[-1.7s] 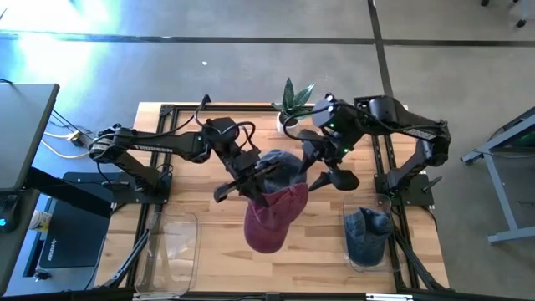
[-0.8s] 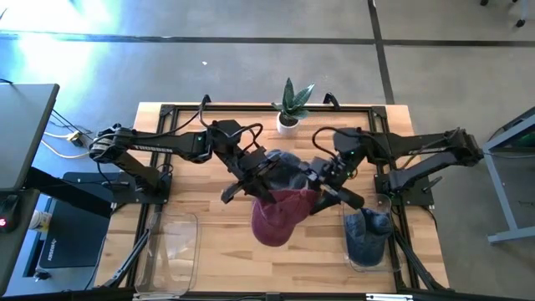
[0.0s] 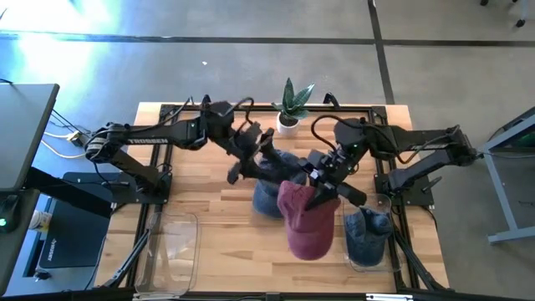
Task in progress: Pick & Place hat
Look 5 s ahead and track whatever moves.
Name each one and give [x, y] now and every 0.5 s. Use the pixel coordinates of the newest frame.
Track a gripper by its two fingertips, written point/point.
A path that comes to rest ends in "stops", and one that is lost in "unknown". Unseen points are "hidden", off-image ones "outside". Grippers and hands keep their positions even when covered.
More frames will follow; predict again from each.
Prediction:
maroon baseball cap: [308, 218] [301, 214] [293, 210] [286, 206] [290, 209] [294, 212] [298, 214] [306, 213] [307, 205] stops
robot's left gripper: [286, 169]/[276, 182] [297, 183]/[287, 195] [271, 202]/[264, 205] [264, 195]/[259, 196] [295, 174]/[283, 181] [305, 186]/[294, 194] [305, 188]/[293, 195] [308, 192]/[296, 201] [306, 197]/[294, 207] [309, 193]/[300, 203] [308, 194]/[301, 202]

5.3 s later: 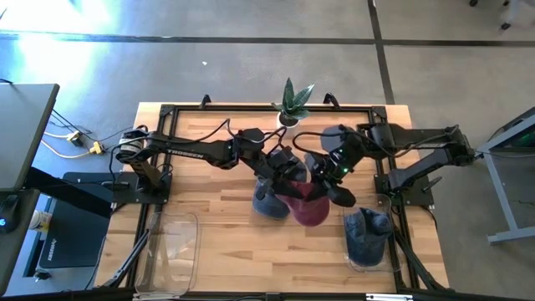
maroon baseball cap: [305, 201] [290, 202] [250, 198] [206, 214] [181, 235] [171, 252] [167, 260] [171, 255] [175, 250] stops
robot's left gripper: [305, 198]/[303, 200] [293, 204]/[293, 204] [251, 201]/[250, 201] [209, 222]/[209, 223] [174, 240]/[175, 240] [163, 252]/[163, 252] [167, 252]/[167, 252] [170, 279]/[170, 279] [174, 244]/[174, 245] [171, 257]/[171, 257] [170, 231]/[171, 234]
robot's right gripper: [306, 201]/[306, 200] [312, 199]/[307, 190] [320, 168]/[316, 154] [299, 160]/[295, 147] [290, 163]/[286, 150] [282, 153]/[281, 140] [273, 161]/[272, 149] stops

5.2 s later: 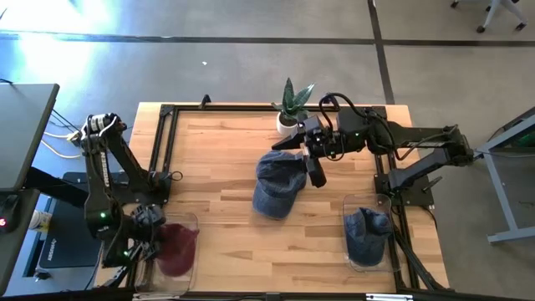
robot's left gripper: [163, 233]/[166, 240] [176, 229]/[177, 234] [204, 242]/[204, 242] [188, 233]/[188, 233] [192, 234]/[192, 234] [146, 251]/[146, 251] [137, 232]/[137, 232] [157, 229]/[157, 229] [159, 230]/[159, 230] [205, 215]/[205, 215] [223, 194]/[223, 194]
robot's right gripper: [275, 162]/[273, 150] [276, 163]/[273, 150] [281, 170]/[278, 159] [290, 169]/[286, 156] [290, 169]/[286, 156] [291, 170]/[287, 157] [292, 171]/[287, 158] [291, 169]/[287, 157] [290, 167]/[286, 155] [305, 153]/[306, 143] [301, 210]/[298, 200]

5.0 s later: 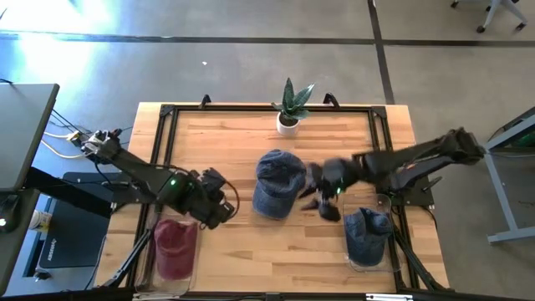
blue denim baseball cap: [279, 183] [279, 183] [279, 183] [280, 181] [282, 174] [283, 168] [284, 165] [284, 165] [285, 164] [284, 162] [286, 158]
robot's left gripper: [223, 194]/[223, 194] [207, 197]/[207, 197] [200, 201]/[200, 201] [200, 201]/[200, 201] [201, 200]/[201, 200] stops
robot's right gripper: [301, 210]/[298, 200] [277, 238]/[274, 223] [265, 225]/[264, 211] [267, 217]/[266, 206] [268, 214]/[267, 203] [270, 203]/[270, 195] [276, 187]/[277, 186] [268, 213]/[268, 201] [269, 196]/[269, 183] [270, 189]/[271, 178] [274, 182]/[276, 173]

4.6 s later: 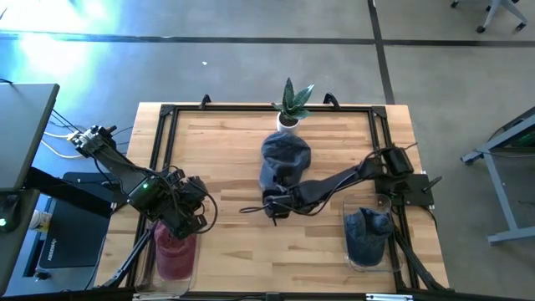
blue denim baseball cap: [284, 161] [286, 157] [288, 156] [290, 152] [297, 160] [289, 170] [287, 172] [292, 164] [295, 154] [295, 142] [295, 129]
maroon baseball cap: hidden hidden [283, 165] [280, 168] [280, 182] [280, 186] [279, 186] [282, 180] [284, 174] [286, 169] [284, 168]
robot's left gripper: [204, 199]/[204, 199] [204, 198]/[204, 198] [205, 198]/[205, 198] [205, 199]/[205, 199] [206, 199]/[206, 199] [207, 200]/[207, 200] [207, 200]/[207, 200] [206, 201]/[206, 201] [208, 203]/[208, 203] [209, 201]/[209, 201] [215, 201]/[215, 201]
robot's right gripper: [271, 188]/[272, 177] [275, 180]/[277, 171] [279, 174]/[279, 173] [288, 156]/[288, 156] [306, 130]/[306, 130] [282, 187]/[283, 180] [266, 204]/[269, 188] [272, 187]/[276, 174] [293, 164]/[296, 160] [302, 148]/[302, 148] [312, 127]/[312, 127]

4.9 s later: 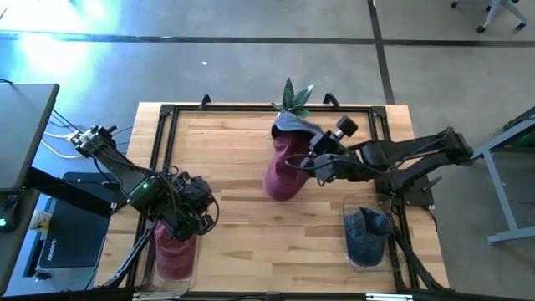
blue denim baseball cap: [297, 130] [287, 124] [274, 134] [268, 157] [277, 164] [283, 167] [290, 192] [289, 232] [283, 228] [281, 220] [280, 212]
maroon baseball cap: [288, 165] [270, 184] [259, 195] stops
robot's left gripper: [214, 201]/[214, 201] [218, 203]/[218, 203] [218, 199]/[218, 199] [215, 182]/[215, 182] [247, 186]/[247, 186] [262, 159]/[262, 159] [244, 199]/[244, 199] [235, 206]/[235, 206] [255, 198]/[261, 204] [268, 196]/[273, 200] [267, 192]/[267, 192]
robot's right gripper: [312, 131]/[312, 130] [301, 128]/[301, 127] [295, 130]/[296, 130] [305, 138]/[305, 138] [309, 132]/[309, 132] [310, 146]/[310, 145] [310, 159]/[310, 159] [290, 200]/[290, 200] [289, 194]/[289, 194] [288, 192]/[288, 192] [290, 185]/[290, 183]

